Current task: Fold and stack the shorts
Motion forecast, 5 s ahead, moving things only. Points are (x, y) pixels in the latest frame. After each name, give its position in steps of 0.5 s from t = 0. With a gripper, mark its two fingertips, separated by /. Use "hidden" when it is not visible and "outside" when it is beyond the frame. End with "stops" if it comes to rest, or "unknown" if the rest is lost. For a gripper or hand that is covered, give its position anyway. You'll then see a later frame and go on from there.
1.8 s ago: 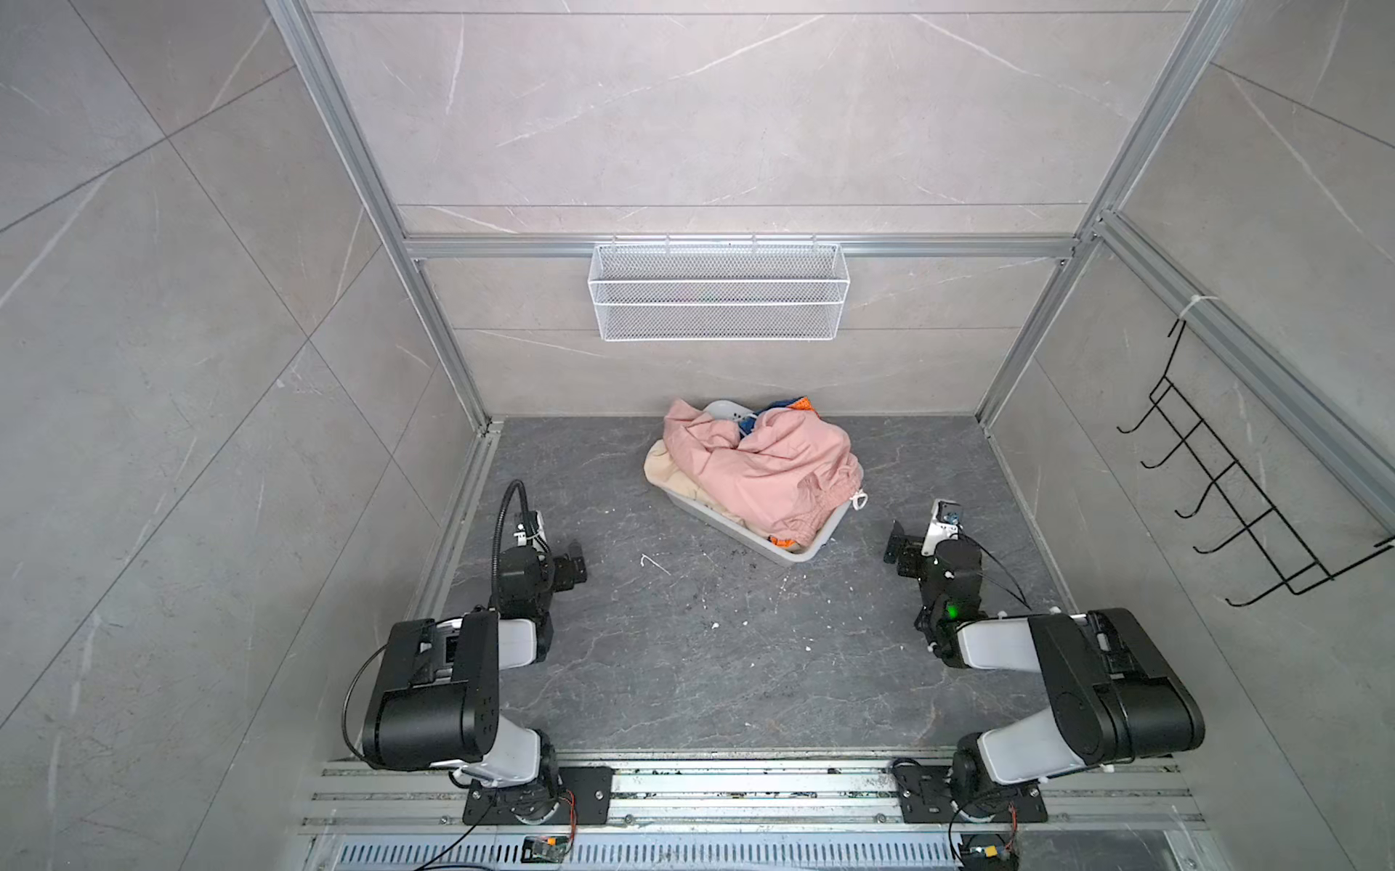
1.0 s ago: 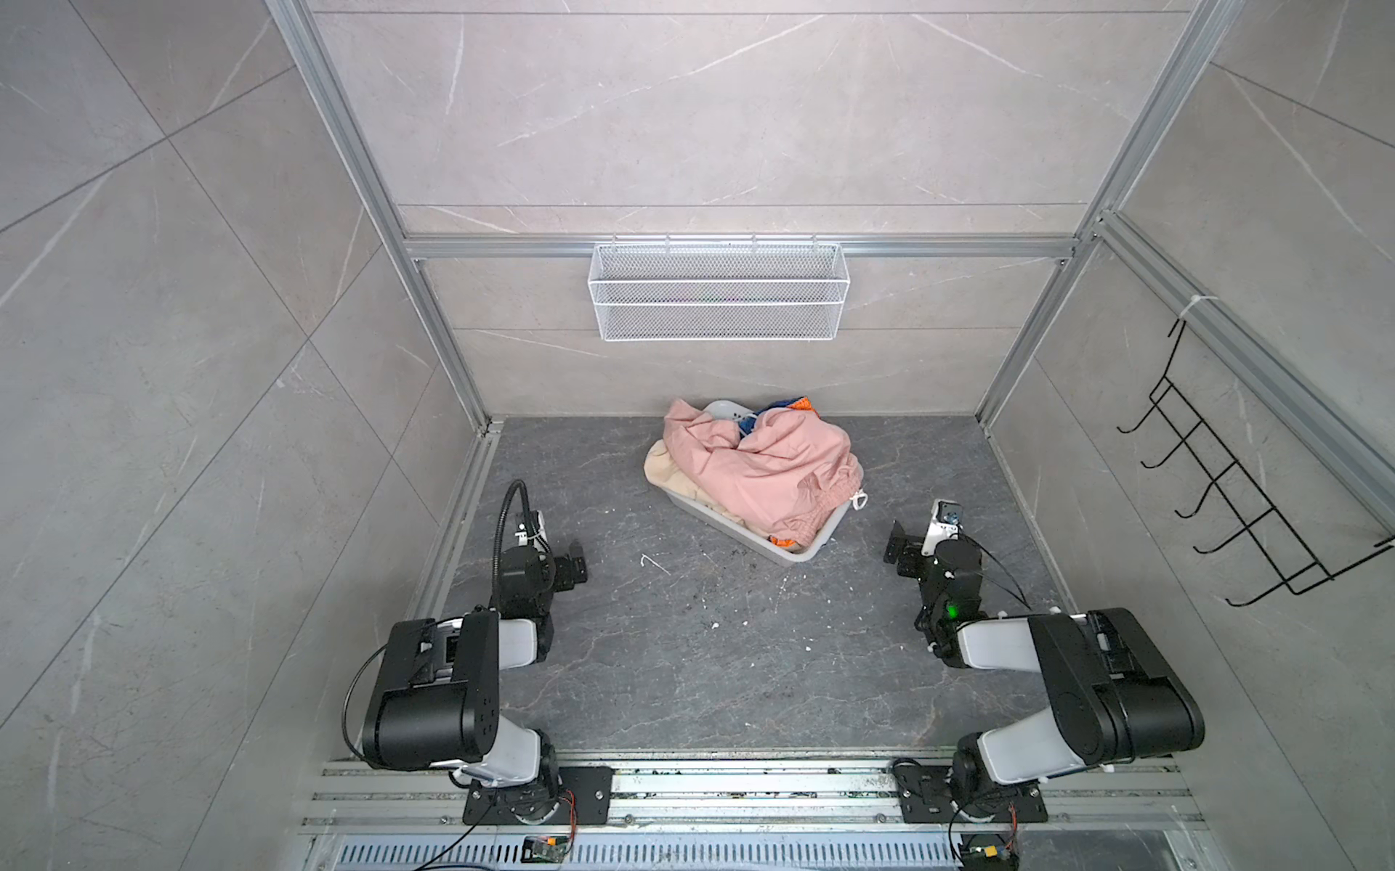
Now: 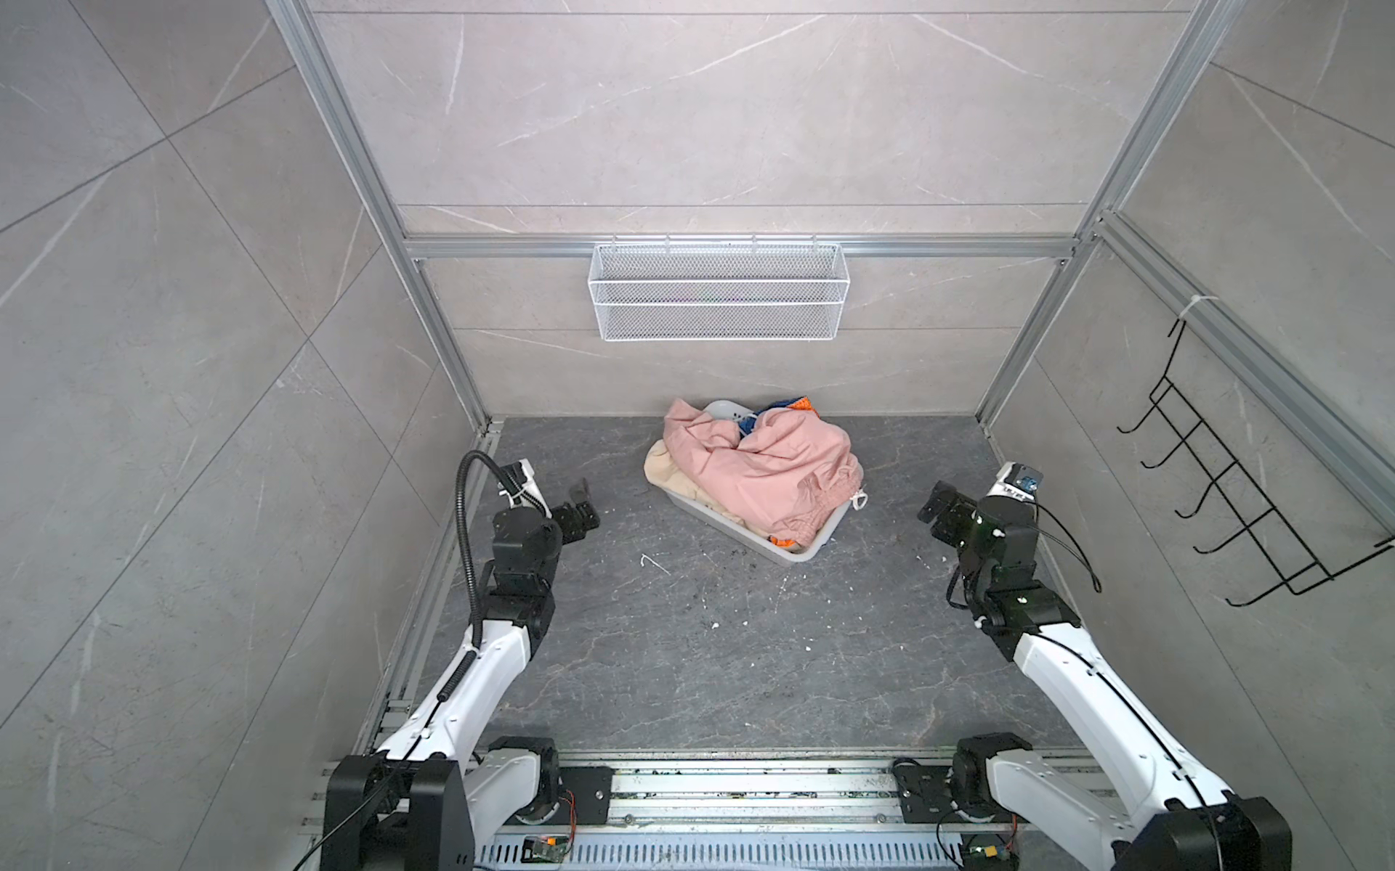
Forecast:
pink shorts: (772, 466) (782, 466) (792, 466) (827, 466) (961, 468) (986, 468) (982, 473) (981, 476) (923, 458) (820, 517) (770, 559)
white laundry basket: (758, 490) (770, 490) (782, 490) (818, 491) (954, 497) (981, 497) stops
beige shorts: (684, 477) (695, 478) (706, 478) (742, 474) (877, 451) (905, 446) (905, 446) (905, 446) hidden (922, 455) (922, 455)
multicoloured shorts: (780, 466) (791, 465) (802, 464) (839, 467) (981, 484) (1011, 488) stops
robot's left gripper: (535, 497)/(587, 481) (661, 516)/(711, 520) (668, 532)/(719, 544) (678, 531)/(728, 542) (713, 535)/(763, 551) (744, 505)/(794, 532) (766, 482)/(807, 521) (786, 487)/(828, 528) (769, 464)/(820, 500) (632, 503)/(684, 493) (627, 547)/(673, 526)
robot's right gripper: (937, 485)/(992, 513) (816, 518)/(865, 540) (807, 530)/(831, 540) (886, 535)/(891, 541) (982, 562)/(984, 570) (984, 526)/(1011, 579) (963, 472)/(1007, 514) (969, 496)/(977, 504) (964, 378)/(965, 379) (784, 462)/(820, 482) (754, 612)/(800, 620)

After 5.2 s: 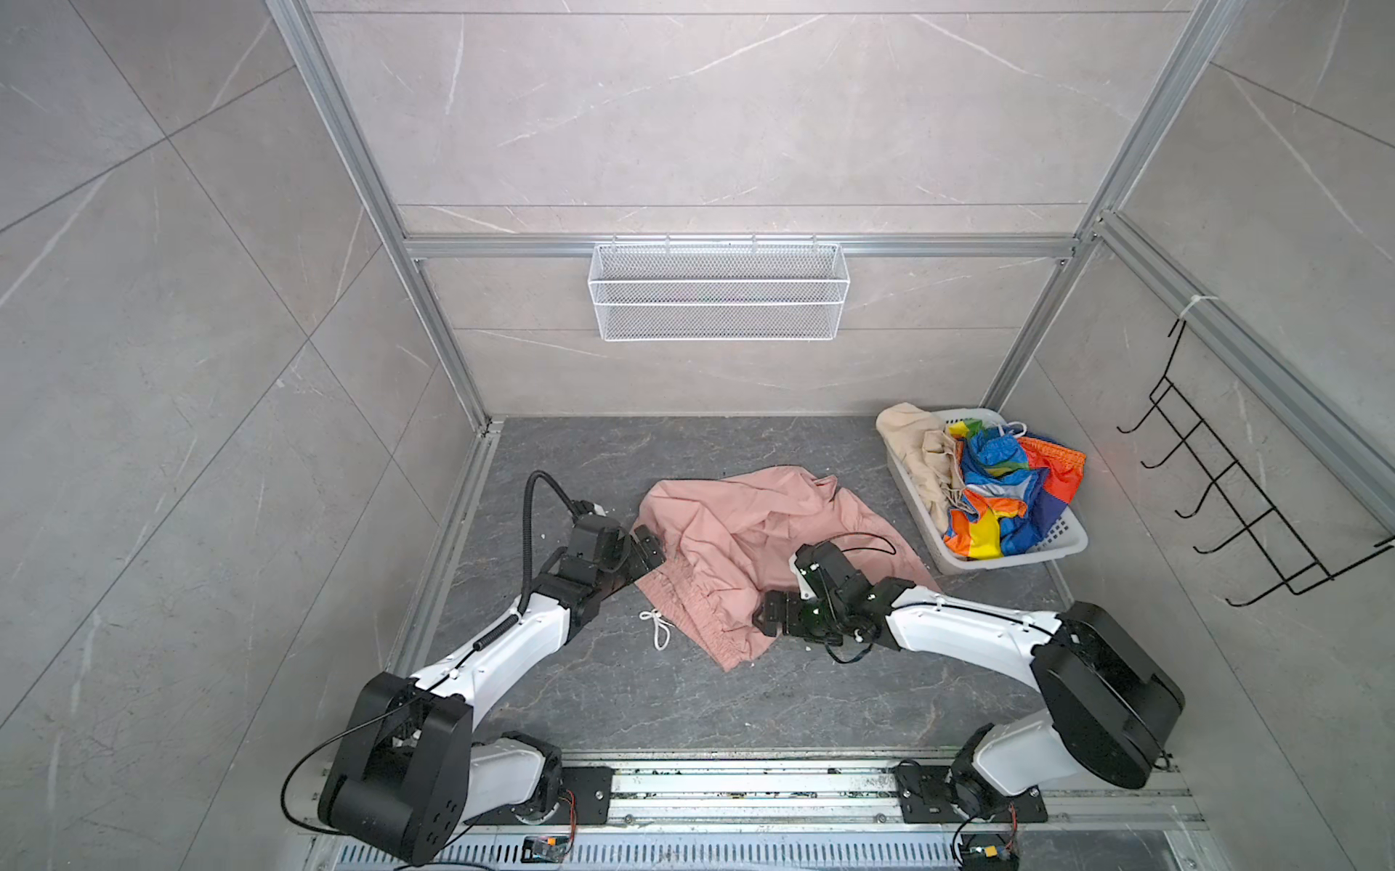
pink shorts: (769, 557) (767, 551) (763, 545) (707, 514) (693, 508) (683, 503) (684, 503) (705, 482) (733, 470) (770, 430) (750, 467)
robot's left gripper: (618, 567)/(660, 541) (616, 576)/(646, 552) (635, 546)/(636, 545) (590, 445)/(605, 429) (594, 511)/(619, 485) (604, 588)/(625, 558) (617, 577)/(623, 567) (608, 499)/(609, 498) (566, 416)/(567, 415) (551, 335)/(552, 333) (613, 385)/(613, 384)
robot's right gripper: (754, 620)/(800, 628) (772, 602)/(822, 608) (784, 595)/(832, 604) (808, 583)/(856, 598) (802, 580)/(849, 597) (805, 557)/(833, 571) (815, 563)/(823, 567) (846, 533)/(848, 534) (938, 428)/(940, 429) (1064, 334)/(1066, 335) (914, 388)/(916, 389)

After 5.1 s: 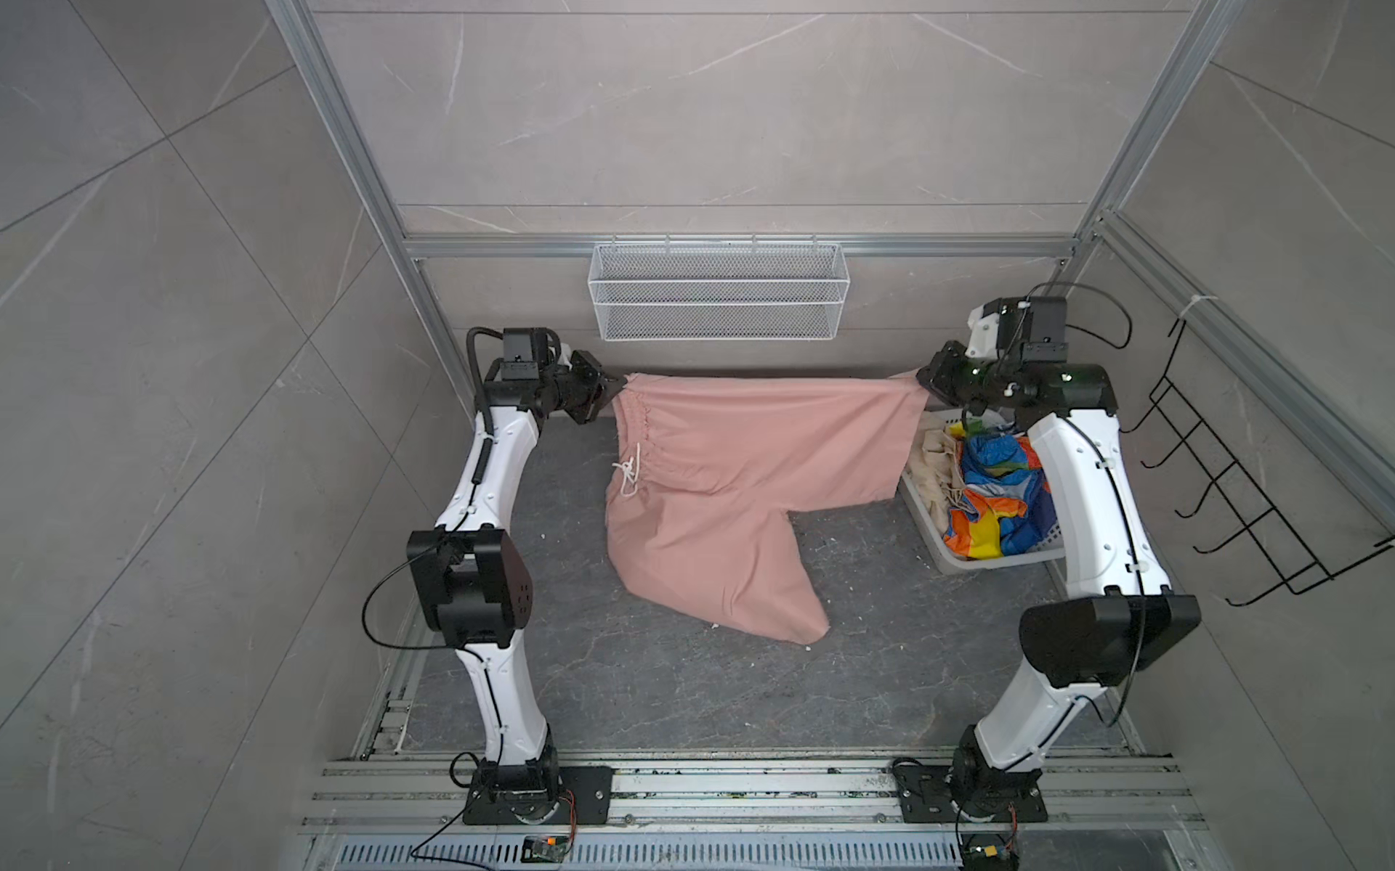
pink shorts: (743, 479) (757, 456) (739, 514) (747, 525) (750, 538) (750, 538) (745, 534) (742, 533) (745, 536) (747, 544) (751, 566)
robot's left gripper: (625, 380)/(625, 379) (609, 348)/(609, 347) (616, 579)/(616, 577) (599, 546)/(617, 518) (607, 513)/(632, 487) (609, 508)/(633, 489) (616, 479)/(616, 479) (599, 484)/(600, 484) (605, 490)/(606, 490) stops
robot's right gripper: (921, 373)/(923, 374) (967, 366)/(968, 367) (900, 589)/(902, 590) (913, 587)/(930, 602) (836, 561)/(879, 584) (812, 564)/(853, 585) (818, 590)/(858, 611) (831, 555)/(876, 577) (798, 452)/(837, 470) (806, 461)/(819, 468) (838, 527)/(839, 528)

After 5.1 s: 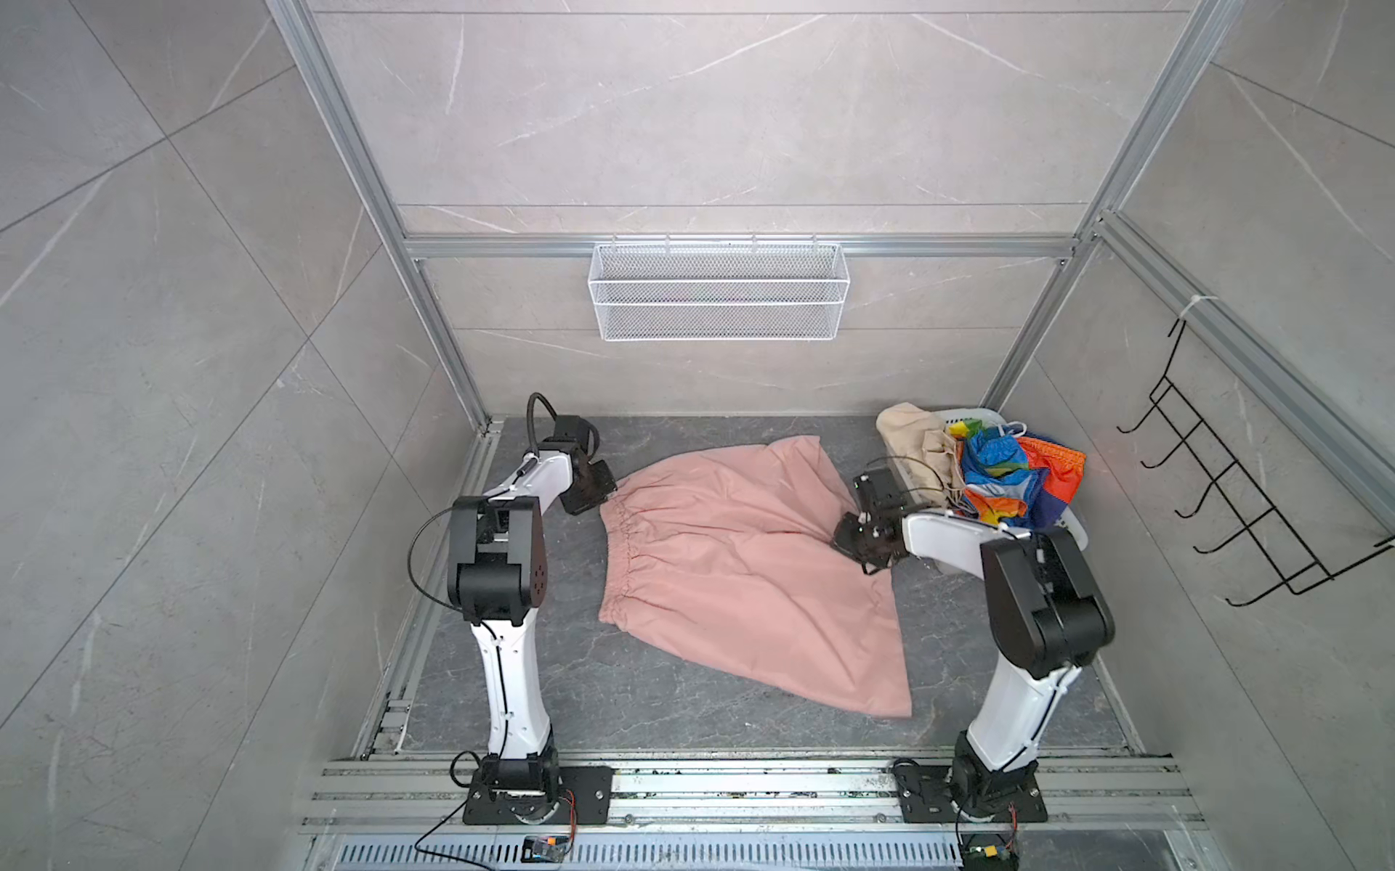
pink shorts: (752, 571) (734, 603) (732, 601) (730, 597) (720, 577) (712, 553) (700, 616) (721, 554) (729, 544) (735, 560) (739, 575)
robot's left gripper: (601, 499)/(601, 499) (601, 492)/(602, 492) (604, 494)/(605, 494) (599, 499)/(599, 499) (588, 464)/(588, 463) (565, 454)/(566, 453) (560, 515)/(560, 515) (593, 464)/(593, 463) (593, 449)/(593, 449) (578, 500)/(592, 476) (627, 486)/(639, 440)
robot's right gripper: (842, 550)/(844, 551) (830, 480)/(869, 497) (802, 458)/(835, 471) (815, 458)/(818, 459) (835, 415)/(836, 416) (833, 440)/(835, 441) (813, 617)/(815, 618) (837, 536)/(839, 537) (853, 497)/(855, 498) (863, 592)/(865, 592) (861, 583)/(863, 584)

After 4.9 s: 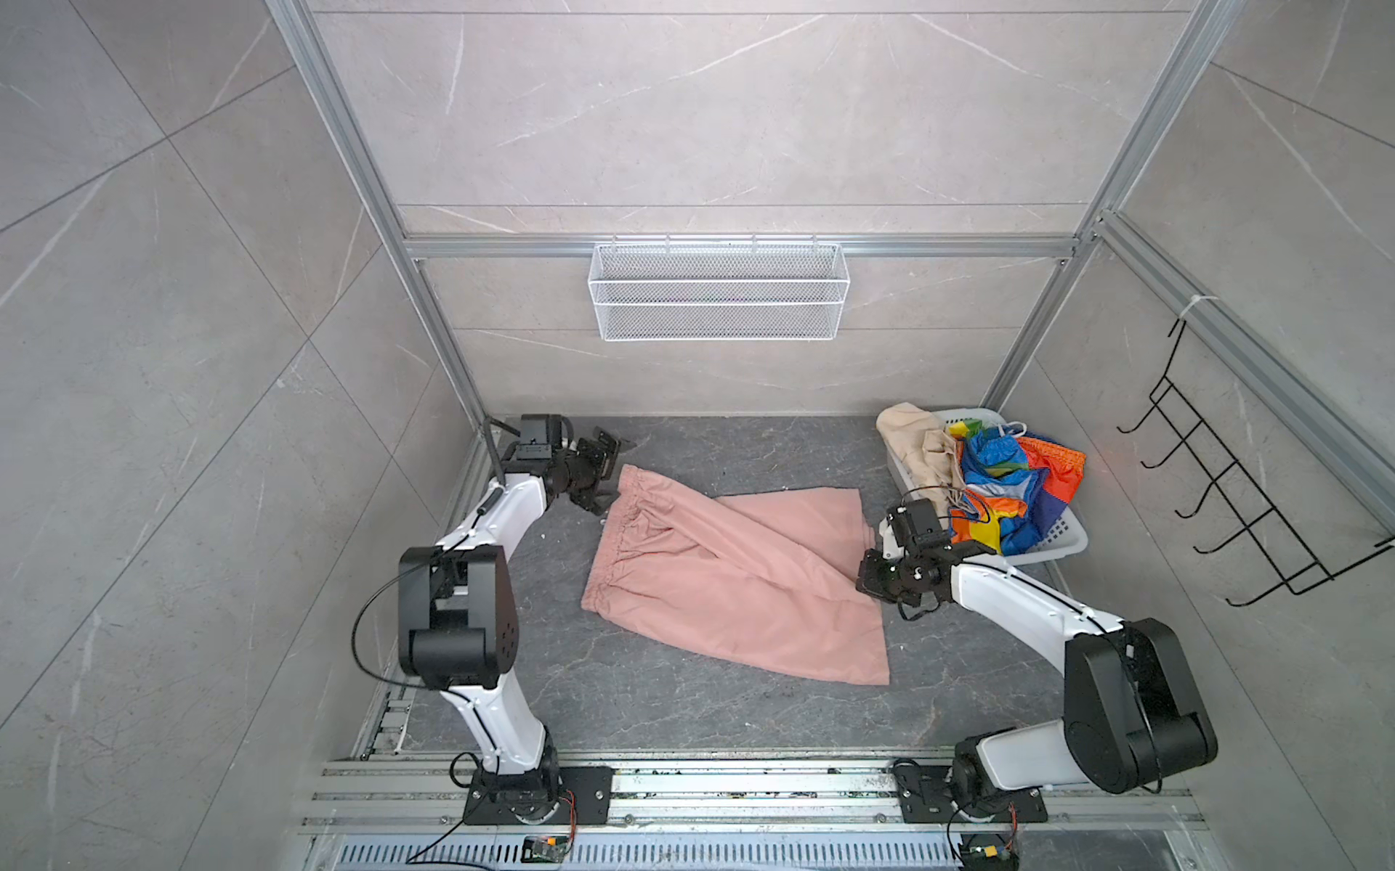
robot's left gripper: (619, 492)/(633, 445) (635, 488)/(643, 448) (632, 500)/(645, 467) (625, 484)/(652, 466) (627, 489)/(650, 477) (647, 482)/(648, 481) (621, 422)/(621, 421) (567, 491)/(572, 480) (553, 529)/(563, 497) (578, 584)/(590, 551) (594, 568)/(600, 553)
robot's right gripper: (860, 584)/(862, 585) (862, 581)/(864, 582) (865, 578)/(867, 579) (864, 578)/(866, 579) (864, 578)/(866, 579) (864, 578)/(866, 578) (881, 488)/(883, 489) (847, 626)/(849, 626) (827, 618)/(829, 618) (815, 595)/(817, 596) (816, 597)/(818, 597)

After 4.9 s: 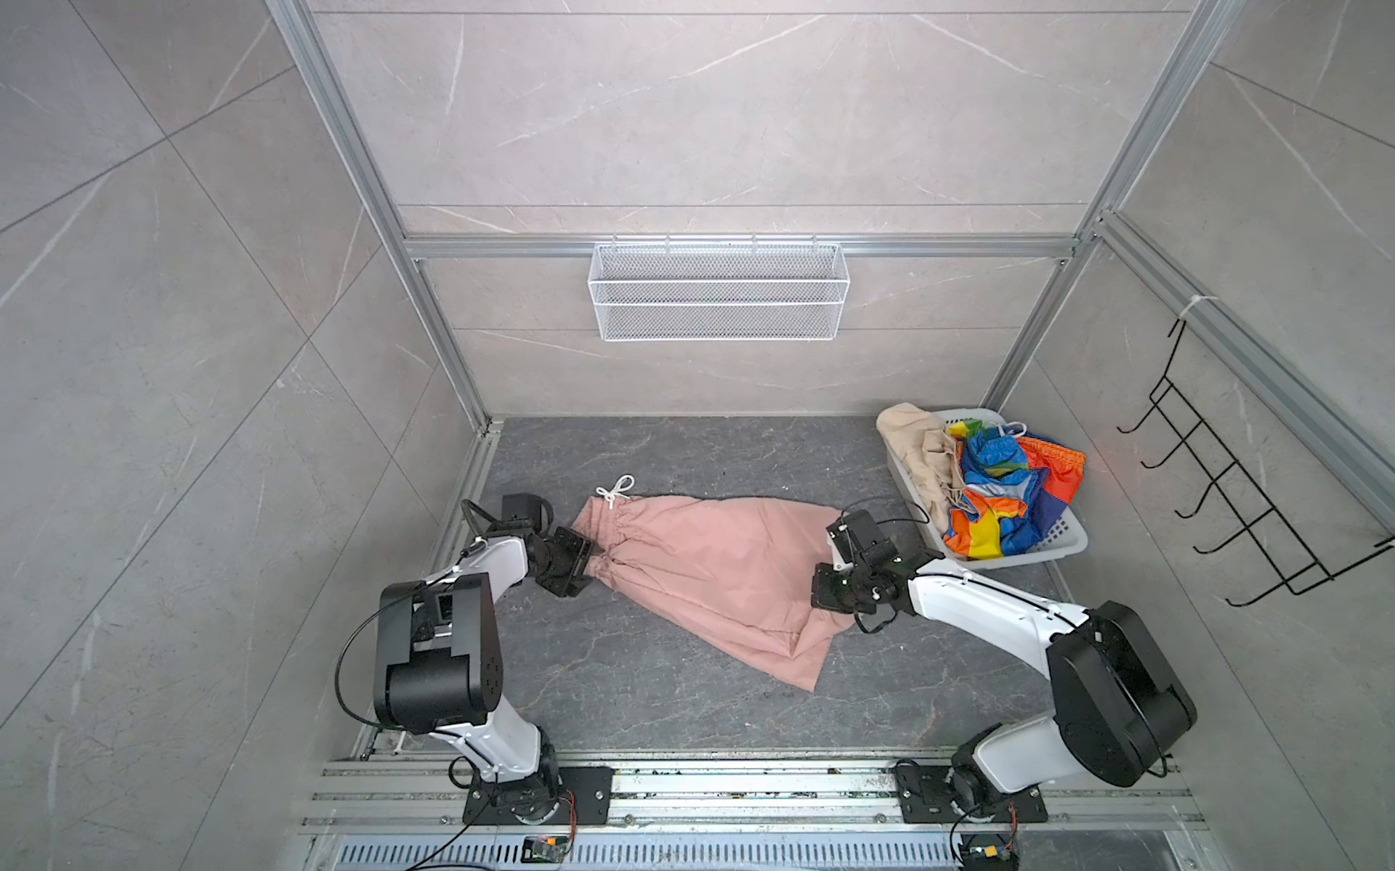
pink shorts: (730, 571) (728, 557) (690, 545) (684, 535) (728, 528) (726, 539) (743, 528) (744, 531) (741, 539) stops
robot's left gripper: (592, 579)/(603, 552) (593, 482)/(593, 481) (584, 440)/(585, 439) (565, 504)/(566, 503) (618, 477)/(619, 476) (589, 524)/(589, 523) (621, 498)/(622, 497) (595, 522)/(596, 521) (585, 548)/(608, 517) (590, 496)/(628, 466) (616, 540)/(654, 513)
robot's right gripper: (816, 596)/(818, 596) (828, 551)/(830, 551) (789, 528)/(791, 528) (788, 591)/(790, 591) (864, 507)/(866, 508) (835, 623)/(837, 624) (871, 535)/(873, 535) (851, 624)/(853, 625) (837, 616)/(862, 623) (813, 551)/(864, 565) (818, 567)/(864, 584)

